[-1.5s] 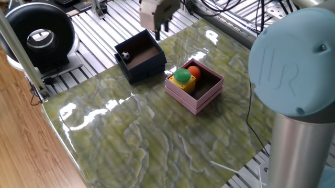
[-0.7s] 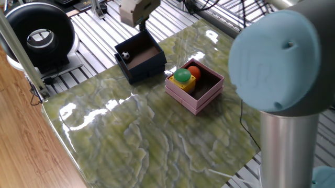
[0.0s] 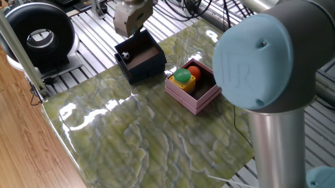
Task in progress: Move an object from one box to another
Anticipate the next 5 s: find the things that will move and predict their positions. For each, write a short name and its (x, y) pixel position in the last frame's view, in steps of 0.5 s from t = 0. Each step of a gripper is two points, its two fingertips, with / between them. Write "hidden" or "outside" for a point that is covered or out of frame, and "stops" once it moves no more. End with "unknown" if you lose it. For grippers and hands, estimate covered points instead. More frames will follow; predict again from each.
gripper: (137, 40)/(138, 39) (130, 47)/(131, 46) (130, 44)/(131, 42) (127, 43)/(128, 42) (127, 46)/(128, 45) (128, 48)/(129, 47) (128, 49)/(129, 48) (125, 52)/(126, 51) (125, 51)/(126, 50) (125, 48)/(126, 47) (127, 48)/(128, 47)

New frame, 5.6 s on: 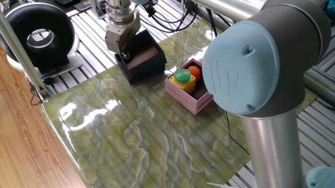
gripper: (126, 53)/(129, 49) (126, 54)/(129, 50) (126, 55)/(131, 47) (123, 56)/(128, 48) (120, 54)/(125, 46) (121, 51)/(125, 44) (121, 53)/(126, 46) (119, 56)/(124, 49) stops

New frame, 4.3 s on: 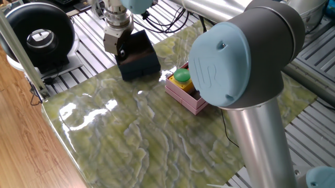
gripper: (118, 55)/(123, 47) (118, 56)/(123, 48) (120, 57)/(124, 50) (121, 55)/(123, 52) (120, 55)/(122, 51) (117, 55)/(121, 48) (117, 56)/(121, 48) (116, 58)/(120, 50) (117, 56)/(121, 49) (114, 56)/(116, 49) (114, 59)/(116, 52)

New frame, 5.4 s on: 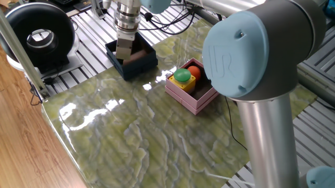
gripper: (119, 63)/(119, 56) (120, 61)/(120, 53) (117, 58)/(116, 50) (115, 59)/(114, 52) (116, 61)/(115, 54) (119, 63)/(117, 56) (116, 60)/(114, 52) (112, 58)/(110, 50) stops

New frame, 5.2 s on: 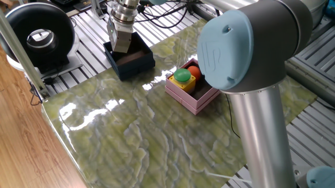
gripper: (110, 57)/(108, 50) (110, 57)/(108, 50) (111, 59)/(109, 52) (119, 60)/(117, 54) (116, 58)/(114, 51) (111, 59)/(109, 49) (111, 61)/(109, 52) (120, 65)/(117, 56) (120, 62)/(117, 53) (116, 56)/(114, 46) (115, 59)/(113, 48)

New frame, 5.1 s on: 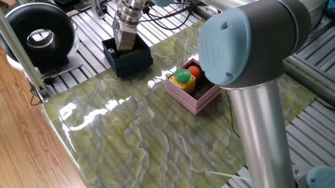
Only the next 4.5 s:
dark blue box: (127, 54) (132, 59) (135, 63) (135, 64) (135, 64) (135, 64) (134, 63) (133, 63) stops
small soccer ball: (111, 52) (116, 57) (118, 62) (119, 62) (118, 62) (118, 61) (118, 61) hidden hidden hidden
gripper: (116, 59)/(113, 49) (120, 64)/(117, 54) (122, 64)/(119, 55) (122, 62)/(119, 52) (123, 61)/(120, 50) (122, 59)/(121, 52) (121, 60)/(121, 52) (116, 64)/(118, 57) (113, 64)/(115, 57) (111, 62)/(112, 57)

